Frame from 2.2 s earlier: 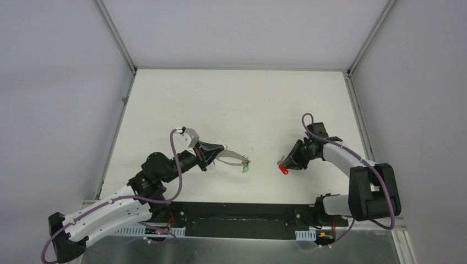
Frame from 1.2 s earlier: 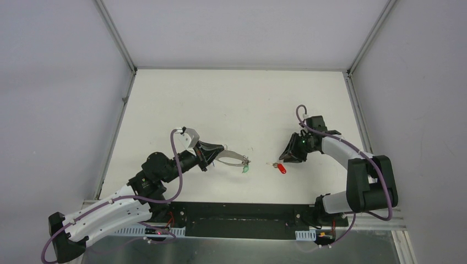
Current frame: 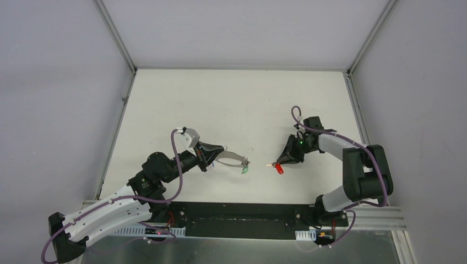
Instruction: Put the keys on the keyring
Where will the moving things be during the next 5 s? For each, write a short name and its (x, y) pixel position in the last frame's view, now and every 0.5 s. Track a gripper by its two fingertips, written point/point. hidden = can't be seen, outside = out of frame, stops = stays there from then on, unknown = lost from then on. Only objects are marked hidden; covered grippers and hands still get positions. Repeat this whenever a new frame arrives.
large metal keyring: (231, 158) (230, 159) (226, 160) (228, 167) (234, 170) (239, 171) stops
key with red tag: (277, 168) (278, 164) (286, 145) (281, 142) (263, 150) (246, 164) (242, 168) (243, 162) stops
key with green tag: (245, 168) (244, 169) (239, 170) (241, 179) (247, 183) (248, 185) (247, 186) (252, 183) (253, 179) (253, 181) (252, 184)
key with blue tag: (212, 164) (212, 166) hidden hidden (217, 170) (221, 171) hidden (222, 172) hidden hidden hidden
robot's left gripper: (223, 146)/(223, 146) (223, 147)/(223, 147) (218, 147)/(219, 147) (223, 158)/(223, 158) (230, 157)/(230, 158) (234, 156)/(234, 156) stops
robot's right gripper: (278, 161)/(280, 162) (279, 161)/(279, 161) (288, 138)/(288, 138) (285, 136)/(285, 136) (263, 143)/(263, 143) (244, 161)/(244, 161) (240, 165)/(240, 165) (240, 158)/(240, 158) (241, 157)/(241, 157) (241, 158)/(241, 158) (239, 161)/(243, 157)

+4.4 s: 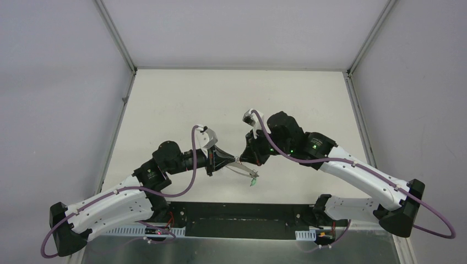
large metal keyring: (241, 168) (241, 171) (241, 174) (241, 176) (240, 177) (241, 177) (241, 175) (241, 174) (240, 174) (242, 176) (248, 180)
key with green tag: (253, 180) (252, 184) (252, 187) (251, 191) (249, 193) (247, 195) (246, 193) (247, 194) (251, 192) (256, 193) (261, 196)
key with blue tag: hidden hidden hidden (226, 169) (227, 172) (230, 169) (230, 155) (230, 155) (229, 155) (236, 175) (239, 177)
robot's left gripper: (236, 157)/(236, 158) (234, 156)/(234, 157) (233, 157)/(233, 158) (234, 161)/(234, 161) (234, 160)/(234, 160) (235, 160)/(235, 160) (235, 159)/(235, 160) (234, 159)/(234, 160) (234, 159)/(234, 160) (229, 156)/(231, 168) (232, 156)/(234, 170)
robot's right gripper: (241, 158)/(241, 158) (239, 160)/(242, 157) (247, 160)/(255, 147) (240, 168)/(242, 156) (238, 167)/(238, 162) (235, 165)/(235, 161) (235, 164)/(236, 156) (236, 162)/(236, 161) (236, 162)/(236, 162) (240, 168)/(240, 168) (245, 169)/(245, 169)

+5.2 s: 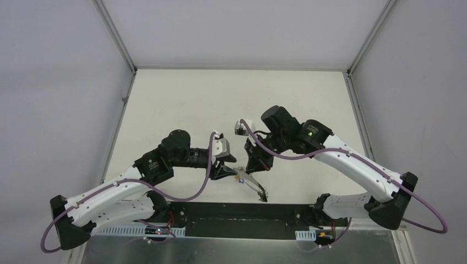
large metal keyring: (250, 182) (251, 181) (251, 180) (251, 177) (248, 169) (247, 166) (244, 168) (243, 168) (243, 168) (246, 170) (250, 175)
key with red tag: hidden hidden hidden (249, 172) (244, 162) (243, 158) (241, 158) (240, 158) (241, 159) hidden hidden
key with green tag: (263, 197) (263, 196) (262, 195) (258, 191) (261, 181) (261, 179) (257, 183) (256, 186) (254, 188) (256, 190) (263, 194)
key with blue tag: (242, 179) hidden hidden hidden hidden (228, 166) (227, 167) hidden (230, 162) (235, 169) (241, 173)
key with yellow tag: (237, 177) hidden hidden (244, 159) hidden hidden hidden hidden hidden (232, 166) hidden
robot's left gripper: (238, 161)/(239, 172) (244, 164)/(245, 170) (245, 165)/(246, 168) (245, 163)/(245, 163) (240, 158)/(240, 158) (238, 154)/(238, 155) (235, 152)/(235, 153) (235, 152)/(236, 152) (235, 151)/(235, 152) (229, 145)/(234, 159) (239, 159)/(241, 172)
robot's right gripper: (247, 171)/(247, 171) (247, 171)/(247, 171) (247, 170)/(247, 170) (246, 169)/(247, 168) (248, 165)/(251, 154) (247, 155)/(250, 146) (243, 158)/(246, 149) (237, 156)/(239, 149) (237, 153)/(237, 153) (241, 158)/(241, 158) (248, 163)/(248, 163)

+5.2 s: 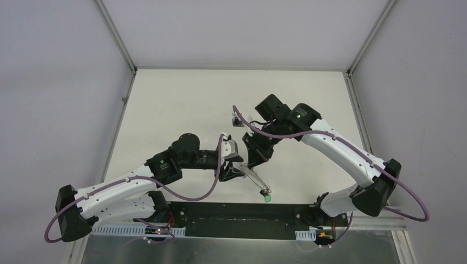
large metal keyring: (252, 177) (252, 182) (255, 181) (252, 173) (250, 163) (248, 160) (248, 163) (248, 166) stops
key with red tag: hidden hidden (255, 174) (247, 159) (246, 156) (245, 154) (245, 155) (246, 156) (248, 158) (248, 158) hidden
key with green tag: (266, 195) (264, 199) (265, 198) (263, 187) (261, 179) (258, 180) (256, 182) (255, 184) stops
key with blue tag: (244, 175) (238, 180) (248, 178) (237, 174) (237, 161) (238, 153) (238, 157) (237, 162) (241, 161) (240, 160) (237, 164)
key with yellow tag: hidden hidden (244, 174) (234, 169) hidden hidden hidden hidden (239, 158) hidden hidden
robot's left gripper: (245, 160)/(246, 172) (250, 165)/(250, 171) (250, 169)/(250, 169) (244, 161)/(245, 161) (241, 151)/(241, 151) (239, 144)/(239, 144) (241, 147)/(241, 147) (242, 150)/(242, 150) stops
robot's right gripper: (249, 166)/(249, 166) (248, 169)/(248, 169) (249, 170)/(249, 169) (248, 165)/(253, 154) (251, 159)/(254, 151) (248, 165)/(248, 162) (248, 159)/(249, 153) (246, 153)/(248, 147) (244, 153)/(245, 151) stops

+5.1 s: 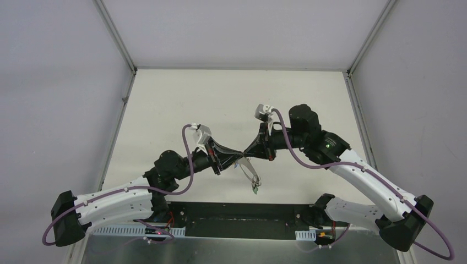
large metal keyring: (247, 168) (247, 168) (252, 171) (253, 174) (253, 177) (252, 179) (252, 178) (252, 169) (254, 160) stops
key with red tag: hidden hidden (255, 166) (255, 166) (255, 168) (255, 168) (254, 167) hidden (249, 151) stops
key with green tag: (255, 187) (258, 189) (262, 189) (262, 192) (261, 195) (261, 197) (265, 196) (269, 179) (271, 168) (270, 169) (268, 171)
key with blue tag: (236, 165) (239, 167) (242, 167) (242, 169) (243, 172) (243, 176) (243, 180) (233, 178) hidden (233, 171) (234, 166)
key with yellow tag: hidden (236, 160) (239, 163) (240, 166) (240, 169) (240, 172) (239, 175) (228, 174) hidden (229, 171) hidden
robot's left gripper: (242, 152)/(243, 153) (235, 148)/(240, 160) (242, 156)/(244, 168) (249, 160)/(250, 169) (251, 162)/(252, 167) (250, 164)/(251, 164) (251, 164)/(251, 164) (247, 159)/(247, 159) (246, 152)/(246, 152) stops
robot's right gripper: (244, 153)/(244, 153) (246, 156)/(247, 156) (249, 159)/(249, 159) (249, 164)/(249, 164) (250, 165)/(250, 165) (250, 165)/(250, 165) (250, 164)/(250, 164) (248, 161)/(253, 149) (249, 148)/(254, 137) (253, 140)/(257, 133) (251, 153)/(251, 144)

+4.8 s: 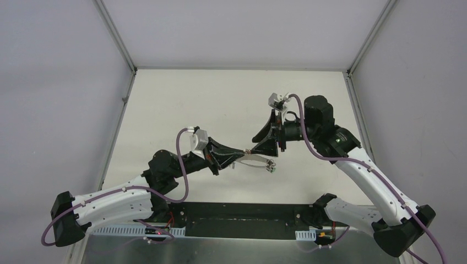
large metal keyring: (252, 160) (252, 165) (253, 164) (253, 165) (253, 166) (253, 167) (253, 167) (251, 168) (250, 169) (255, 171) (255, 175)
key with red tag: (247, 152) (248, 152) hidden hidden hidden hidden hidden hidden hidden (261, 163) (261, 167)
key with green tag: (271, 168) (265, 177) (270, 174) (270, 176) (267, 179) (268, 178) (268, 177) (267, 182) (263, 188) (253, 191) (251, 194)
key with blue tag: (233, 165) (234, 168) (235, 169) (235, 169) (233, 169) (232, 170) (231, 171) hidden hidden (254, 166) hidden
key with yellow tag: hidden hidden (232, 168) hidden hidden hidden hidden hidden hidden (255, 160) (259, 171)
robot's left gripper: (243, 151)/(243, 151) (244, 151)/(244, 151) (246, 151)/(246, 152) (246, 152)/(246, 153) (246, 153)/(246, 154) (246, 155)/(246, 155) (246, 155)/(246, 156) (246, 155)/(246, 155) (239, 146)/(243, 160) (242, 152)/(247, 166) (253, 157)/(254, 167)
robot's right gripper: (251, 150)/(252, 141) (250, 150)/(250, 145) (246, 151)/(246, 147) (245, 151)/(245, 150) (245, 153)/(245, 152) (246, 158)/(245, 153) (246, 157)/(246, 150) (247, 153)/(247, 153) (250, 156)/(250, 155) (257, 157)/(257, 157) (259, 168)/(259, 167)

